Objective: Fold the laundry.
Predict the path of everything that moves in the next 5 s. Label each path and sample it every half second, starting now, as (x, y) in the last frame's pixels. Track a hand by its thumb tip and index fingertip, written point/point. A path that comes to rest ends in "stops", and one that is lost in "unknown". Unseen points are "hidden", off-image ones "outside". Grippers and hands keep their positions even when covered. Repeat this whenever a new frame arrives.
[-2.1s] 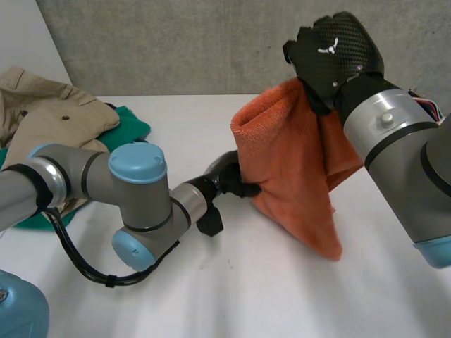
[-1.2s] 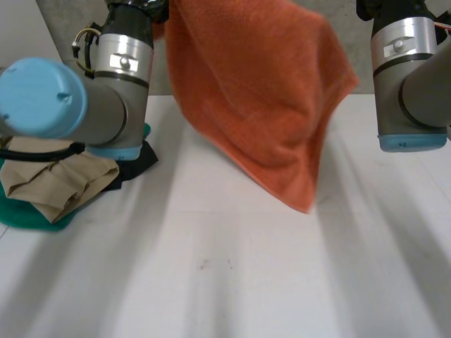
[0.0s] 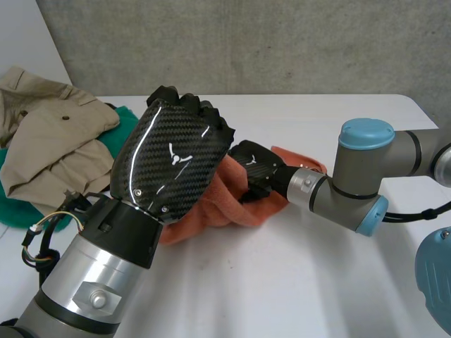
orange towel: (229, 189) (229, 176) (259, 211) (246, 197) (232, 184) (258, 193) (281, 132) (278, 52) (252, 165) (251, 168) (265, 189)
left robot hand: (190, 169)/(180, 141) (163, 149)/(149, 127) (189, 169)/(180, 149) (185, 139)/(174, 118) (176, 126)/(166, 104) (164, 159)/(153, 142) (154, 113)/(150, 104) (141, 59)/(133, 48) (163, 206)/(149, 169) (136, 215)/(141, 180) (127, 231)/(134, 206)
right robot hand: (242, 200)/(233, 177) (333, 144)/(323, 128) (347, 192)/(323, 137) (353, 248)/(332, 194) (326, 223)/(323, 183) (399, 176)/(396, 161) (402, 109)/(394, 101) (392, 56)/(388, 51) (353, 194)/(345, 179) (367, 197)/(361, 181) (403, 212)/(392, 196)

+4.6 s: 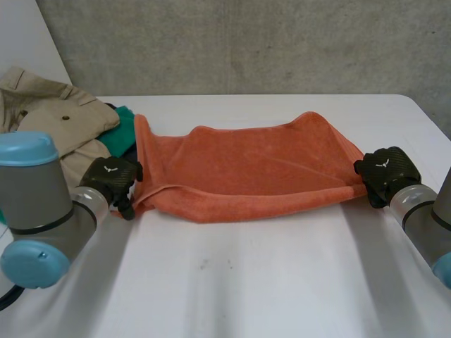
orange towel: (250, 169) (269, 194) (281, 139) (274, 77) (266, 158) (277, 198) (279, 206) stops
left robot hand: (130, 217)/(139, 182) (126, 234)/(132, 212) (123, 245)/(128, 230) outside (147, 168)/(141, 154) (134, 204)/(133, 191) (132, 210)/(132, 197) (133, 208)/(133, 194) (133, 204)/(131, 192) (126, 207)/(125, 193) (120, 209)/(120, 195)
right robot hand: (370, 198)/(364, 182) (412, 215)/(399, 199) (441, 137)/(430, 126) (415, 66)/(409, 58) (382, 171)/(371, 155) (423, 199)/(405, 181) (434, 203)/(415, 178) (438, 201)/(419, 168) (423, 208)/(409, 190) (422, 220)/(403, 195) (420, 231)/(398, 199)

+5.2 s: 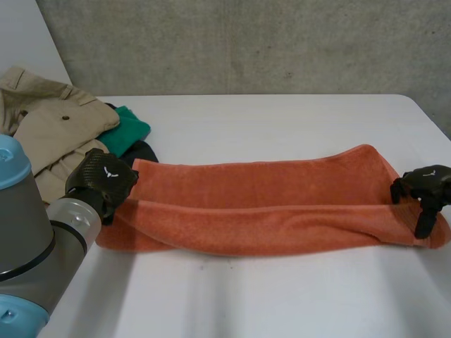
orange towel: (278, 204) (276, 196) (272, 180) (267, 161) (267, 155) (285, 197) (290, 197) (291, 195) (303, 196) (318, 194) (291, 197)
left robot hand: (117, 210)/(118, 196) (105, 219)/(105, 204) (114, 200)/(112, 186) (130, 175)/(123, 161) (143, 159)/(134, 145) (148, 180)/(144, 166) (164, 154)/(153, 124) (165, 160)/(150, 109) (160, 174)/(143, 103) (153, 169)/(130, 94) (168, 162)/(147, 80)
right robot hand: (420, 236)/(395, 201) outside outside outside (403, 157)/(393, 139) (428, 180)/(417, 164) (418, 166)/(408, 143) (430, 188)/(423, 165) (445, 215)/(440, 194) (319, 151)/(296, 129) (292, 174)/(265, 128)

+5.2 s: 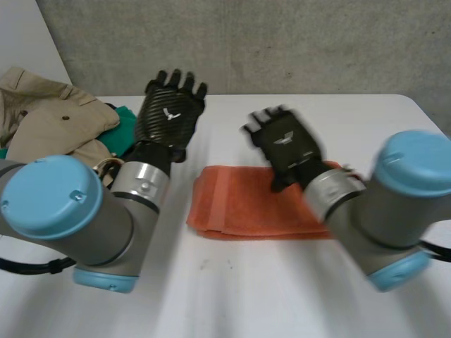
orange towel: (276, 201) (276, 201) (276, 201) (281, 201) (289, 201) (251, 206) (255, 206) (255, 206) (253, 202) (251, 199) (355, 154)
left robot hand: (180, 158)/(162, 73) (204, 184)/(189, 103) (184, 189)/(165, 107) (180, 194)/(161, 112) (183, 200)/(165, 118) (185, 192)/(163, 112) (235, 216)/(216, 145) (228, 228)/(225, 159) (233, 218)/(256, 145) (239, 208)/(287, 132) (238, 210)/(285, 135)
right robot hand: (275, 189)/(245, 128) (347, 198)/(326, 158) (354, 209)/(332, 158) (358, 211)/(342, 171) (365, 209)/(359, 190) (234, 236)/(214, 205) (288, 214)/(269, 156) (292, 216)/(272, 164) (284, 213)/(273, 173) (276, 209)/(274, 182) (378, 159)/(380, 137)

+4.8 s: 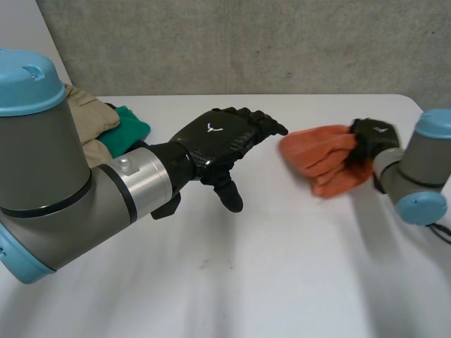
orange towel: (328, 158) (395, 149) (422, 145) stops
khaki shorts: (51, 141) (51, 141) (51, 141) (51, 141) (69, 125) (208, 189) (240, 206) (238, 204) (235, 196) (232, 173) (245, 180)
left robot hand: (237, 209)/(285, 133) (238, 212)/(284, 137) (183, 189)/(212, 123) (90, 148)/(91, 96) (103, 114)/(96, 88) (212, 207)/(245, 156) (185, 245)/(207, 196) (167, 236)/(176, 205) (172, 205)/(175, 187) (156, 134)/(150, 117) (151, 65)/(144, 48)
right robot hand: (350, 161)/(352, 137) (420, 157)/(423, 137) (411, 168)/(402, 137) (349, 190)/(321, 135) (343, 195)/(312, 135) (352, 182)/(327, 118) (340, 250)/(307, 186) (328, 269)/(303, 230) (328, 237)/(316, 220) (348, 155)/(335, 136) (345, 76)/(334, 56)

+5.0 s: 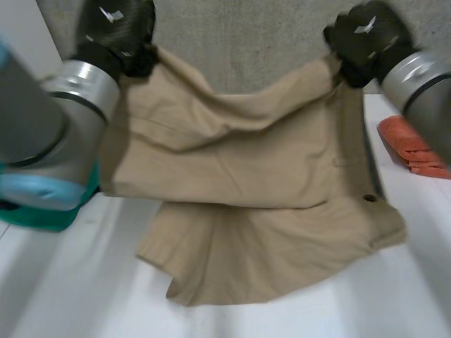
khaki shorts: (245, 180) (246, 201) (246, 201) (242, 196) (237, 190) (238, 184) (248, 212) (254, 188) (214, 61) (211, 121) (211, 158)
left robot hand: (151, 65)/(144, 48) (159, 102)/(121, 25) (209, 323)/(225, 271) (199, 283)/(210, 248) (189, 243)/(194, 225) (181, 223)/(186, 206) (173, 273)/(183, 256) (180, 174)/(180, 160) outside outside (176, 122)/(164, 95)
right robot hand: (345, 76)/(334, 56) (333, 108)/(317, 44) (376, 249)/(338, 209) (354, 229)/(329, 203) (332, 208)/(321, 197) (330, 208)/(319, 197) (365, 240)/(352, 230) (357, 167)/(347, 154) outside outside (292, 196)/(285, 139)

